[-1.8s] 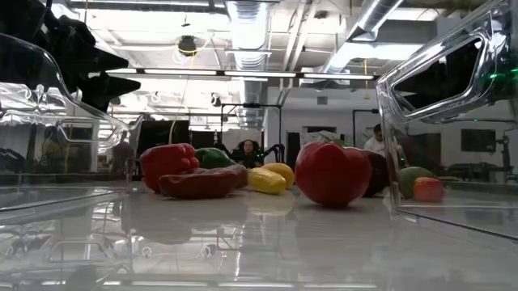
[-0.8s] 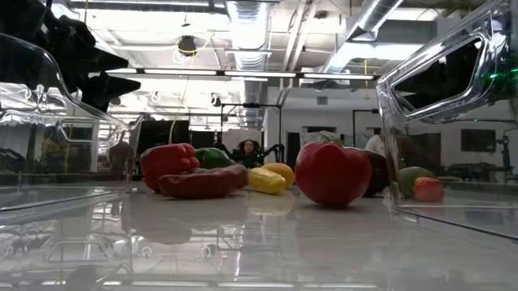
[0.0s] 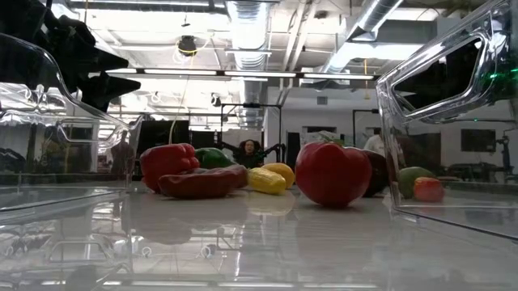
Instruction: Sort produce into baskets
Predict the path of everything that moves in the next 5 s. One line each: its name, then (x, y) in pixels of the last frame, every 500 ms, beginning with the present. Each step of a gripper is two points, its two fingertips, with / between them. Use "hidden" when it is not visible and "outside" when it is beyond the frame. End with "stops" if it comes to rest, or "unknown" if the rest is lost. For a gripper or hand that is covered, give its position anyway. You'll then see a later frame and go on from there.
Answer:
yellow lemon: (276, 175) (276, 175) (276, 175) (276, 175) (276, 175) (276, 175) (276, 175) (276, 175) (275, 175) (271, 171) (269, 145)
robot's left gripper: (139, 85)/(128, 67) (139, 85)/(128, 67) (142, 87)/(140, 71) (143, 62)/(137, 49) (137, 23)/(131, 3) (175, 4)/outside (203, 40)/(207, 27) (199, 40)/(203, 26) (179, 39)/(180, 25) stops
robot's right gripper: (392, 90)/(396, 104) (392, 90)/(396, 104) (392, 90)/(396, 104) (393, 74)/(396, 90) (395, 29)/(393, 49) (363, 1)/(361, 26) (309, 60)/(315, 73) (268, 116)/(279, 117) (271, 162)/(275, 157) (275, 172)/(278, 168) (268, 153)/(271, 150)

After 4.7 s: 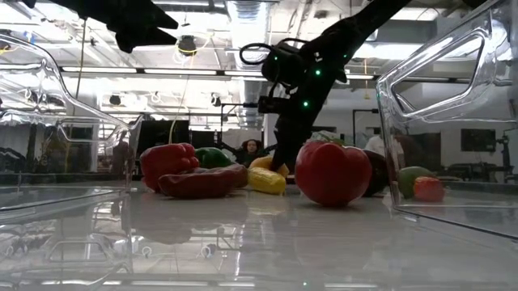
yellow lemon: (269, 170) (270, 129) (394, 37) hidden hidden hidden hidden hidden hidden hidden hidden
oval green lime: (418, 183) (418, 183) (418, 183) (418, 183) (418, 183) (418, 183) (422, 173) (446, 127) (469, 81) (487, 71) (483, 180)
robot's left gripper: (176, 41)/(178, 28) (176, 42)/(178, 31) (174, 46)/(177, 32) (199, 38)/(200, 23) (196, 25)/(195, 7) (194, 29)/(192, 12) (195, 24)/(192, 5) (194, 17)/outside outside outside outside
robot's right gripper: (272, 168)/(275, 164) (279, 123)/(279, 118) (414, 26)/(399, 49) (490, 58)/(467, 87) (402, 93)/(399, 103) (418, 155)/(416, 151) (419, 188)/(415, 183) (424, 177)/(420, 175) (435, 73)/(427, 89) (514, 40)/(489, 70) (382, 78)/(389, 91)

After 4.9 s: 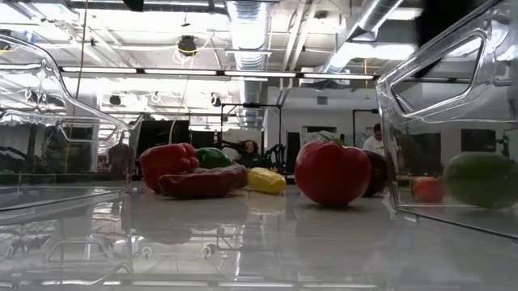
dark avocado: (367, 173) (367, 173) (367, 173) (375, 172) (413, 173) (437, 173) (436, 173) (443, 173) (443, 163) (447, 114) (451, 66)
robot's right gripper: (413, 63)/(413, 82) (336, 98)/(347, 104) (340, 156)/(351, 147) (354, 168)/(362, 157) (388, 192)/(394, 178) (431, 134)/(442, 128) (417, 162)/(433, 154) (424, 164)/(440, 156) (433, 169)/(448, 159) (450, 192)/(465, 182) (417, 135)/(428, 144)

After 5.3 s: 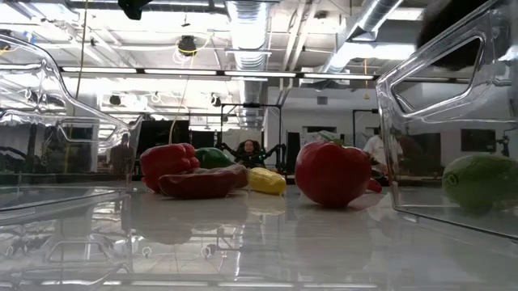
red tomato: (333, 173) (333, 173) (333, 173) (333, 173) (333, 173) (324, 151) (314, 129) (351, 72) (419, 37) (480, 160) (481, 165)
robot's left gripper: outside outside (224, 0)/outside (290, 89)/(292, 79) (326, 127)/(336, 123) (343, 177)/(352, 177) (332, 172)/(338, 176) (363, 40)/(378, 14) (427, 19)/outside (391, 39)/(412, 7) (324, 124)/(338, 122)
robot's right gripper: (472, 14)/(455, 70) outside (454, 40)/(444, 70) (390, 52)/(391, 67) (369, 18)/(370, 35) (372, 18)/(373, 35) (372, 19)/(373, 36) (372, 16)/(373, 33) (378, 2)/(378, 24) (381, 8)/(380, 29) (380, 8)/(380, 29)

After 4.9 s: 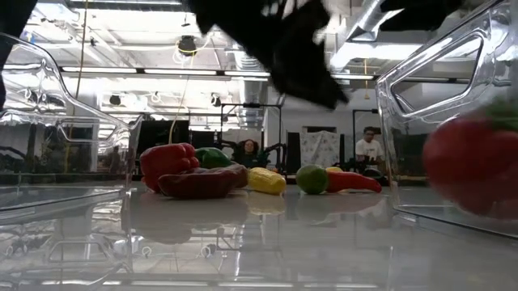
red tomato: (482, 164) (476, 167) (470, 167) (468, 167) (468, 168) (469, 168) (476, 167) stops
round green lime: (312, 179) (312, 179) (311, 178) (315, 147) (364, 43) (433, 20) hidden hidden hidden hidden hidden
dark red chili pepper: (199, 185) (199, 185) (199, 185) (199, 185) (199, 185) (199, 185) (199, 185) (199, 185) (204, 183) (215, 182) (211, 181)
dark red chili pepper: (206, 178) (206, 178) (206, 178) (206, 178) (206, 178) (206, 178) (206, 178) (206, 178) (203, 179) (198, 179) (194, 180)
robot's left gripper: (333, 109)/(346, 105) (305, 158)/(322, 154) (307, 186)/(324, 191) (311, 155)/(321, 156) (380, 30)/(395, 6) (429, 66)/(462, 43) (328, 48)/(336, 38) (228, 154)/(234, 157) (226, 171)/(234, 176) (233, 170)/(240, 173) (239, 167)/(249, 169)

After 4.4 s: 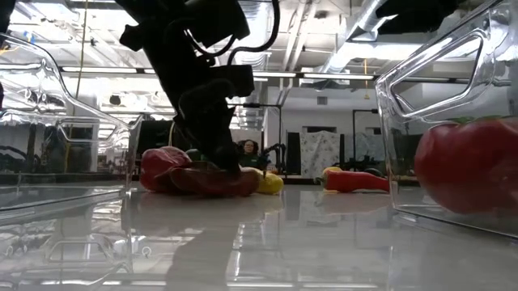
dark red chili pepper: (215, 182) (211, 181) (208, 181) (204, 180) (179, 69) (114, 97) (56, 162) (44, 175) stops
dark red chili pepper: (198, 179) (195, 179) (191, 180) (187, 181) (180, 180) stops
green bell pepper: (204, 165) (203, 165) (203, 165) (202, 165) (203, 165) (203, 165) (203, 165) (203, 165) (195, 165) (172, 153) (130, 125)
red bell pepper: (166, 169) (161, 169) (155, 169) (150, 169) stops
robot's left gripper: (231, 172)/(237, 174) (237, 167)/(247, 169) (236, 189)/(244, 196) (240, 185)/(244, 191) (237, 80)/(231, 71) (149, 66)/(140, 60) (179, 85)/(180, 84) (216, 119)/(226, 120) (201, 163)/(212, 164) (191, 167)/(199, 170) (209, 129)/(215, 125)

